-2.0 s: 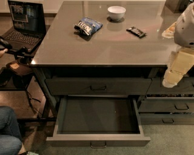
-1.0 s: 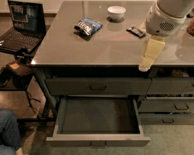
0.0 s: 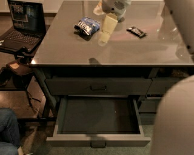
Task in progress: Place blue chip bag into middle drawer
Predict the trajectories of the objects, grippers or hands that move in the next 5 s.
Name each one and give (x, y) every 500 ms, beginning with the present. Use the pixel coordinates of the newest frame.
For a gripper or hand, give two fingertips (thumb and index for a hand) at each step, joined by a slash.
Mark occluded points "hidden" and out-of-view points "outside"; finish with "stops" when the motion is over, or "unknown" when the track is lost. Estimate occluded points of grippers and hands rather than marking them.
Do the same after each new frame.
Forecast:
robot gripper: (102, 44)/(95, 13) (101, 40)/(96, 7) (102, 38)/(105, 7) (103, 35)/(114, 5) (103, 33)/(115, 3) (99, 30)/(114, 2) (95, 29)/(112, 2) (93, 29)/(111, 3) (90, 28)/(109, 5) (89, 27)/(108, 7) (90, 26)/(109, 8)

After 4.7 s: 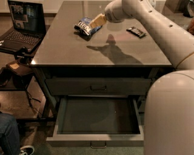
blue chip bag: (88, 26) (88, 26) (88, 26) (88, 26) (88, 26) (88, 26) (88, 26) (87, 24) (90, 24) (97, 23) (103, 26)
robot gripper: (90, 26)/(109, 8) (88, 26)/(107, 8) (82, 28)/(101, 10) (80, 29)/(99, 12) (78, 33)/(96, 15) (78, 33)/(94, 18) (81, 31)/(90, 19) (84, 26)/(86, 23) (87, 25)/(89, 23) (95, 24)/(96, 22) (102, 26)/(104, 23)
human hand: outside outside outside (1, 98)/(7, 104) (1, 99)/(7, 105) (1, 101)/(6, 107) (1, 102)/(4, 109) outside outside outside outside

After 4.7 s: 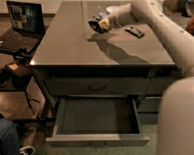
blue chip bag: (101, 22) (104, 28) (109, 35) (114, 43) (109, 48) (89, 76) (79, 91) (77, 101) (81, 111) (88, 115) (98, 114)
robot gripper: (99, 23)/(100, 21) (104, 27)/(106, 25) (108, 33)/(110, 31) (112, 41)/(114, 38) (107, 48)/(109, 45) (85, 80)/(87, 76) (75, 96)/(77, 91) (73, 105)/(76, 100) (79, 113)/(81, 109) (86, 117)/(89, 113) (96, 115)/(99, 112)

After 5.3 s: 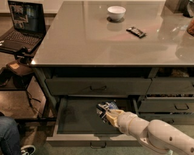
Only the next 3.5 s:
blue chip bag: (108, 112) (108, 111) (108, 109) (111, 108) (114, 110) (115, 112) stops
robot gripper: (106, 113)/(109, 110) (106, 112)/(108, 109) (106, 109)/(108, 107) (110, 108)/(112, 106) (112, 110)/(114, 108) (113, 112)/(115, 110) stops

